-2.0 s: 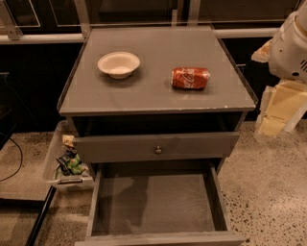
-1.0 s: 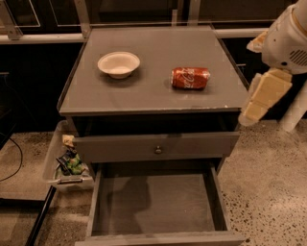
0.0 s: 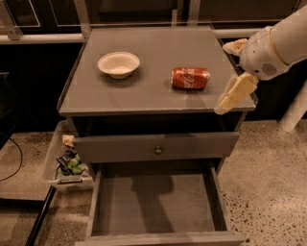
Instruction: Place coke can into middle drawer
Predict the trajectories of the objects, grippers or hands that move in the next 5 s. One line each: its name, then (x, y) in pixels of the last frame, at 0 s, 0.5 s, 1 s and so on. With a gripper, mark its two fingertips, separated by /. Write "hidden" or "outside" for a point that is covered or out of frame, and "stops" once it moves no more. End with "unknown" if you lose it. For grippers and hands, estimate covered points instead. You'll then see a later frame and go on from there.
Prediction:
robot gripper: (224, 47)/(218, 111) (221, 51)/(213, 112) (214, 56)/(203, 111) (208, 54)/(198, 105) (204, 51)/(198, 101) (200, 50)/(198, 98) (194, 51)/(195, 98) (189, 56)/(190, 95) (184, 65)/(185, 88) (184, 66)/(184, 87) (185, 70)/(187, 89)

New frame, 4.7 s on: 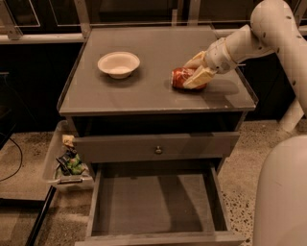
red coke can: (190, 79) (193, 83) (196, 88) (204, 93) (199, 112) (190, 134) (181, 150) (174, 168) (173, 185) (174, 193) (177, 195)
robot gripper: (184, 67)/(184, 86) (186, 71)/(188, 91) (189, 75)/(192, 96) (197, 80)/(199, 102) (195, 99)/(194, 120) (188, 121)/(185, 142) (180, 136)/(176, 157) (173, 155)/(169, 174) (173, 172)/(168, 189) (174, 182)/(170, 198) (177, 184)/(173, 200)

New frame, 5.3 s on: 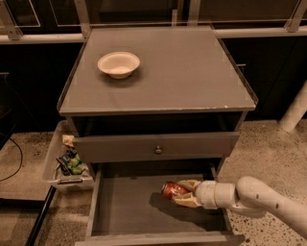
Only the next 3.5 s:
red coke can: (177, 194) (177, 186) (177, 184) (173, 191) (170, 196) (168, 199) stops
robot gripper: (177, 183)/(173, 198) (176, 177)/(173, 193) (175, 175)/(173, 192) (170, 180)/(170, 197) (167, 185)/(168, 203) (166, 188)/(168, 206) (166, 188)/(168, 208) (168, 179)/(172, 217)

